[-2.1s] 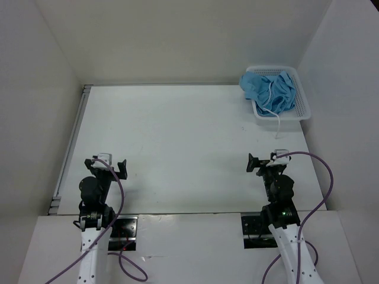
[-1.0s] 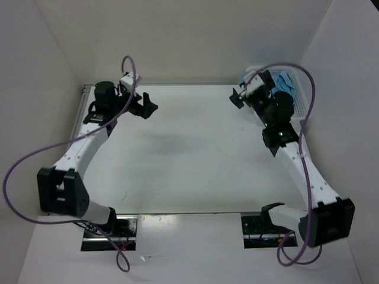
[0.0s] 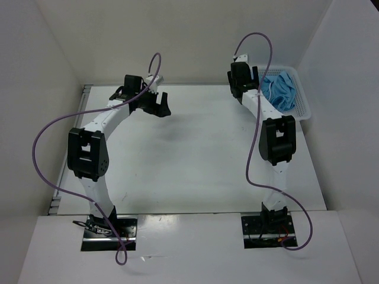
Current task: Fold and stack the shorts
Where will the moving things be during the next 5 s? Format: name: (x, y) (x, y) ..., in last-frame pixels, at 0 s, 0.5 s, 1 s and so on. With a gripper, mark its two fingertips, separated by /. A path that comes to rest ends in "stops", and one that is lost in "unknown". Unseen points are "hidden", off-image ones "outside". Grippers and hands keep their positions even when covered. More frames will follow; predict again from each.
blue drawstring shorts: (271, 92) (271, 92) (271, 92) (273, 91) (274, 87) (276, 70) (259, 59) (190, 97) (177, 109) stops
robot's left gripper: (158, 108)/(171, 113) (158, 108)/(171, 113) (157, 113)/(170, 118) (157, 113)/(170, 118) (156, 110)/(169, 115) (155, 110)/(168, 116) (149, 106)/(164, 112) (127, 100)/(145, 104) (126, 124)/(142, 127) (136, 109)/(152, 112) (155, 111)/(161, 112)
robot's right gripper: (240, 87)/(256, 84) (240, 86)/(256, 82) (246, 90)/(252, 89) (254, 87)/(254, 87) (274, 54)/(274, 54) (302, 7)/(302, 7) outside (197, 32)/(197, 32) (199, 119)/(213, 110) (200, 113)/(214, 105) (205, 120)/(217, 111)

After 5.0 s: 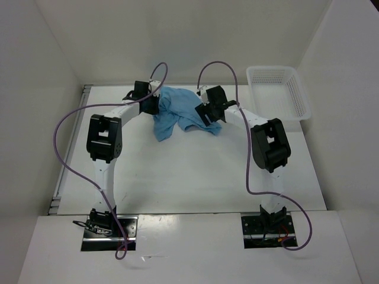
blue drawstring shorts: (176, 110) (158, 125) (144, 137) (144, 137) (144, 137) (144, 136) (144, 128) (150, 101) (161, 63) (159, 63) (161, 85)
robot's left gripper: (158, 111)/(158, 111) (136, 115)/(136, 115) (130, 134)/(143, 135) (120, 150)/(131, 151) (122, 152)/(123, 152) (121, 141)/(121, 141) (120, 135)/(120, 135) (96, 58)/(96, 58) (82, 34)/(82, 34) outside (75, 12)/(75, 12)
robot's right gripper: (206, 121)/(219, 113) (211, 125)/(222, 116) (207, 118)/(216, 114) (202, 119)/(210, 116) (197, 118)/(204, 115) (191, 121)/(199, 118) (194, 117)/(194, 117) (197, 70)/(197, 70) (222, 25)/(222, 25) (222, 18)/(222, 18) (215, 35)/(215, 35)

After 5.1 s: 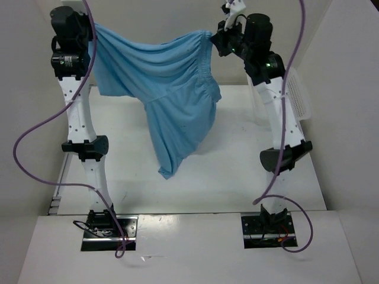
blue drawstring shorts: (162, 89) (159, 60) (165, 95) (173, 123) (177, 138) (176, 140) (177, 141) (180, 143) stops
robot's left gripper: (83, 20)/(83, 20) (80, 16)/(80, 16) (102, 55)/(102, 55) (127, 148)/(127, 148) (121, 174)/(130, 176) (116, 144)/(128, 145) (128, 133)/(138, 134) (135, 141)/(135, 141) (132, 124)/(132, 124) (132, 154)/(135, 154) (133, 175)/(139, 176)
robot's right gripper: (212, 38)/(212, 38) (213, 26)/(213, 26) (213, 90)/(213, 90) (227, 146)/(227, 146) (233, 168)/(233, 165) (233, 154)/(234, 141) (216, 164)/(216, 163) (228, 174)/(228, 174) (215, 144)/(215, 141) (193, 135)/(194, 134) (194, 141)/(194, 141)

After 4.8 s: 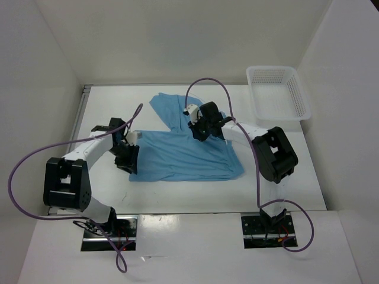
robot's left gripper: (132, 173)/(137, 173) (131, 179)/(135, 181) (121, 180)/(125, 181) (126, 167)/(132, 169) (143, 132)/(149, 134) (154, 114)/(162, 117) (169, 118)/(180, 123) (170, 119)/(170, 119) (158, 126)/(165, 129) (144, 96)/(157, 99) (148, 92)/(160, 95)
robot's right gripper: (194, 137)/(194, 137) (192, 142)/(193, 142) (191, 140)/(192, 139) (186, 126)/(190, 123) (200, 106)/(205, 102) (199, 104)/(205, 101) (216, 114)/(223, 109) (219, 118)/(230, 109) (219, 123)/(224, 117) (218, 119)/(218, 119) (211, 128)/(211, 128)

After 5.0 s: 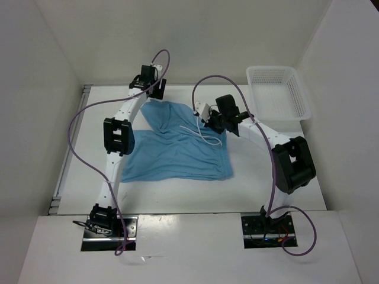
blue drawstring shorts: (178, 146) (178, 146) (177, 146) (176, 147) (176, 156) (176, 157) (176, 157) (176, 157) (176, 152) (174, 141) (173, 151)
robot's left gripper: (148, 93)/(160, 96) (154, 103)/(165, 106) (163, 106)/(163, 106) (152, 102)/(152, 102) (149, 136)/(151, 137) (141, 154)/(150, 157) (138, 135)/(146, 136) (147, 152)/(153, 153) (148, 142)/(148, 142) (125, 78)/(125, 78) (128, 141)/(130, 141)
robot's right gripper: (211, 126)/(211, 126) (212, 131)/(212, 131) (213, 129)/(213, 129) (212, 129)/(212, 129) (208, 134)/(208, 134) (212, 143)/(212, 143) (213, 143)/(213, 143) (213, 143)/(213, 143) (214, 140)/(214, 140) (217, 103)/(217, 103) (211, 136)/(211, 136)

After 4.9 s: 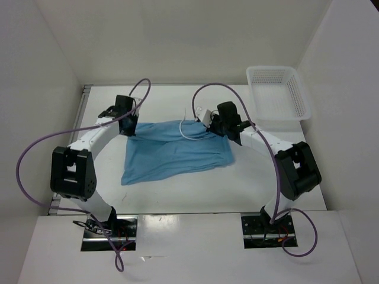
blue drawstring shorts: (174, 150) (173, 153) (173, 153) (173, 153) (173, 153) (172, 141) (173, 149) (174, 152) (175, 155) (174, 162) (174, 163)
robot's left gripper: (129, 133)/(129, 133) (129, 143)/(135, 144) (130, 141)/(136, 142) (129, 137)/(135, 138) (131, 136)/(131, 136) (123, 89)/(123, 89) (122, 123)/(122, 123) (119, 147)/(119, 147) (117, 149)/(117, 149) (119, 179)/(119, 179) (115, 179)/(121, 180)
robot's right gripper: (214, 126)/(214, 126) (210, 148)/(210, 148) (210, 148)/(210, 148) (210, 148)/(210, 148) (210, 147)/(210, 147) (216, 115)/(216, 115) (219, 127)/(219, 127) (219, 144)/(219, 144) (221, 146)/(221, 146) (221, 168)/(221, 168) (224, 177)/(222, 163)

